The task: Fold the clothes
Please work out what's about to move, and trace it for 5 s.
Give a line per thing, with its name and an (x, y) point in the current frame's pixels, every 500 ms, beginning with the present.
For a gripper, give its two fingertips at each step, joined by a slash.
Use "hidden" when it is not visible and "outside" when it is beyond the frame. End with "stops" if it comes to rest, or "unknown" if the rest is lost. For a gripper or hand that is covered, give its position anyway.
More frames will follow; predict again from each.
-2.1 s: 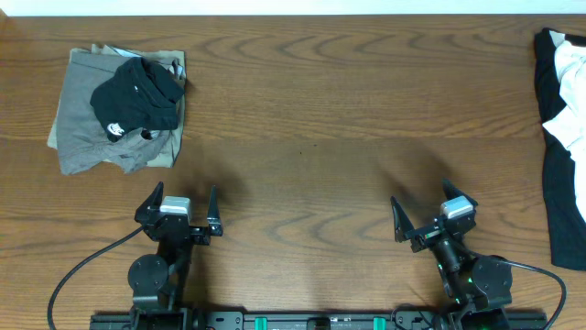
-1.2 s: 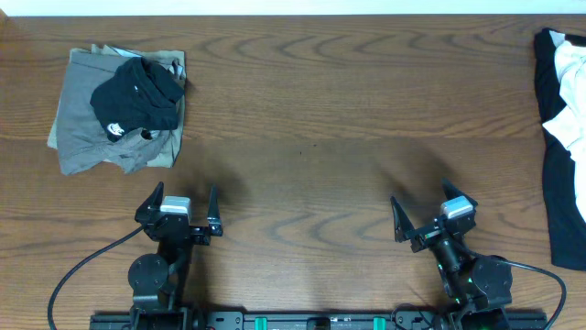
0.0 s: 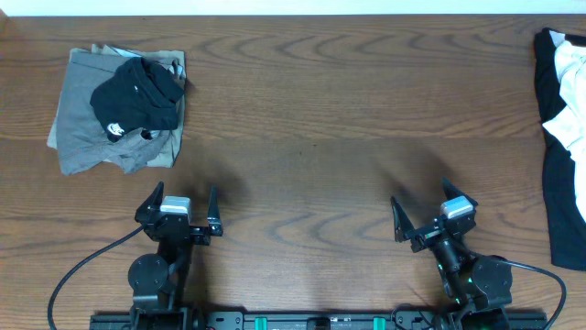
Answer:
white T-shirt with robot print: (573, 115) (573, 115) (573, 115) (573, 115) (573, 115) (573, 115) (573, 115) (573, 115) (573, 116) (570, 120) (566, 125)
robot's left gripper: (161, 185)/(210, 190) (168, 184)/(216, 191) (168, 181)/(215, 186) (161, 144)/(209, 141) (179, 148)/(223, 142) stops
robot's right gripper: (392, 197)/(438, 180) (390, 198)/(436, 178) (391, 194)/(435, 175) (387, 137)/(431, 136) (418, 104)/(461, 115) (554, 95)/(581, 120) (573, 117)/outside (570, 113)/outside (576, 132)/outside (576, 122)/(576, 122) (550, 48)/(550, 48)

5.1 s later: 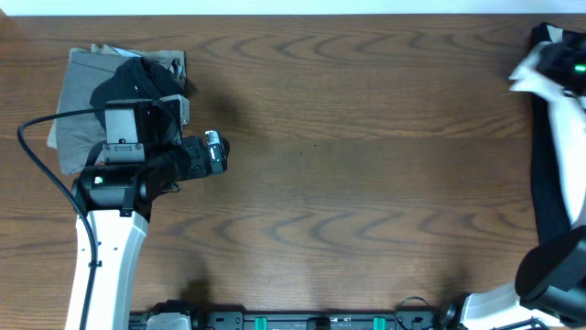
white T-shirt with robot print: (566, 126) (483, 150) (396, 167) (396, 167) (396, 167) (398, 162) (404, 154) stops
robot's left gripper: (182, 149)/(225, 144) (173, 151)/(218, 145) (164, 158)/(211, 151) (164, 158)/(211, 151) (164, 158)/(211, 151) (167, 158)/(213, 151) (167, 158)/(213, 151) (195, 149)/(229, 148) (248, 133)/(277, 141) (265, 141)/(277, 144) (277, 150)/(278, 150)
robot's right gripper: (530, 48)/(530, 48) (365, 72)/(365, 72) (295, 125)/(309, 116) (413, 78)/(451, 80) (406, 124)/(412, 124) (402, 98)/(402, 98) (427, 58)/(449, 61) (417, 84)/(435, 89) (425, 62)/(447, 64) (411, 73)/(433, 74) (411, 75)/(432, 76)

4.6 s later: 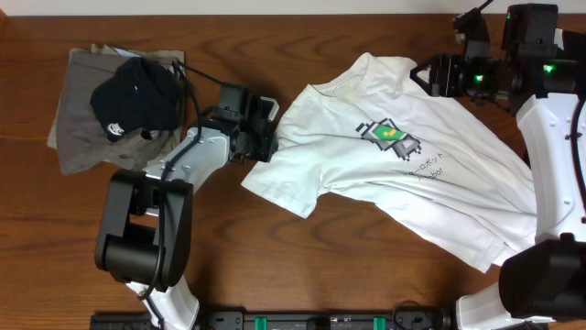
white T-shirt with robot print: (406, 155) (406, 155) (399, 154) (393, 154) (391, 155) (358, 162) (322, 170) (320, 171) (320, 171) (322, 170) (351, 160)
robot's left gripper: (266, 142)/(278, 145) (271, 151)/(272, 151) (175, 154)/(176, 154) (233, 139)/(253, 143) (254, 153)/(261, 155) (210, 170)/(211, 170) (177, 180)/(178, 179) stops
robot's right gripper: (411, 73)/(433, 74) (412, 77)/(434, 78) (424, 97)/(446, 101) (417, 113)/(439, 119) (415, 114)/(438, 119) (417, 114)/(442, 119) (417, 120)/(439, 124) (410, 148)/(432, 149) (421, 152)/(446, 153) (421, 147)/(427, 147) (456, 92)/(456, 92)

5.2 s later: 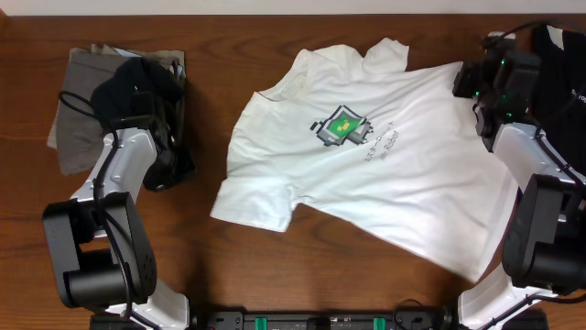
white T-shirt with robot print: (377, 151) (379, 151) (379, 151) (379, 151) (371, 153) (347, 160) (329, 164) (335, 157) (341, 150) stops
robot's left gripper: (179, 176)/(180, 176) (184, 174)/(193, 171) (223, 169)/(237, 169) (226, 163)/(243, 164) (215, 182)/(216, 182) (180, 192)/(185, 190) (192, 181)/(203, 177) (191, 146)/(210, 143) (196, 140)/(219, 139) (198, 136)/(224, 136) (198, 136)/(224, 135)
robot's right gripper: (464, 60)/(471, 60) (455, 92)/(487, 102) (433, 124)/(453, 132) (421, 132)/(446, 137) (433, 146)/(461, 155) (431, 179)/(458, 192) (461, 128)/(475, 136) (455, 123)/(455, 123) (455, 80)/(455, 80) (495, 56)/(508, 68) (461, 146)/(480, 160)

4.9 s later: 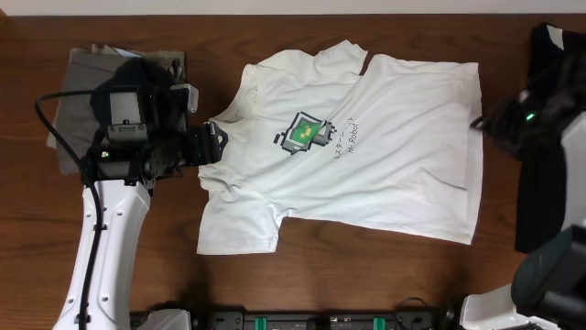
white T-shirt with robot print: (343, 148) (343, 148) (346, 151) (349, 154) (353, 156) (353, 156) (359, 160) (365, 163) (368, 165) (361, 164) (330, 160)
robot's left gripper: (198, 136)/(224, 135) (198, 137)/(224, 134) (198, 137)/(224, 134) (198, 137)/(224, 134) (198, 137)/(224, 135) (200, 148)/(226, 145) (200, 148)/(226, 146) (207, 135)/(229, 134) (254, 104)/(269, 106) (255, 113)/(256, 113) (201, 122)/(202, 122)
robot's right gripper: (469, 130)/(487, 144) (452, 181)/(472, 195) (457, 191)/(461, 194) (476, 221)/(476, 221) (477, 203)/(483, 208) (450, 220)/(452, 222) (483, 248)/(484, 249) (479, 164)/(485, 170) (456, 145)/(461, 149) stops

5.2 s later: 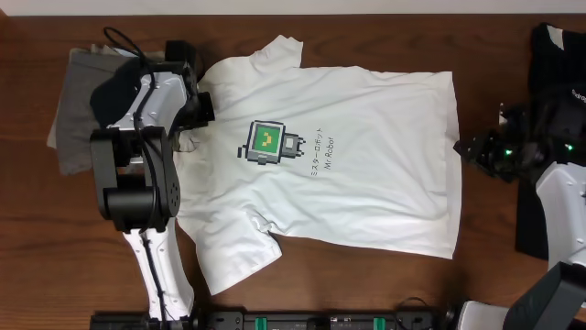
white T-shirt with robot print: (311, 158) (311, 158) (328, 156) (354, 154) stops
robot's left gripper: (193, 122)/(203, 121) (184, 88)/(214, 86) (171, 89)/(205, 86) (170, 96)/(206, 92) (166, 155)/(206, 145) (209, 230)/(240, 223) (238, 269)/(266, 265) (249, 276)/(273, 275) (262, 276)/(263, 276) (267, 258)/(268, 258) (272, 244)/(273, 244)
robot's right gripper: (453, 145)/(462, 150) (442, 145)/(446, 147) (445, 145)/(446, 146) (468, 136)/(477, 141) (479, 127)/(496, 138) (472, 165)/(489, 179) (474, 166)/(492, 179) (475, 166)/(492, 179) (476, 167)/(493, 180) (504, 206)/(522, 226) (489, 224)/(501, 240)

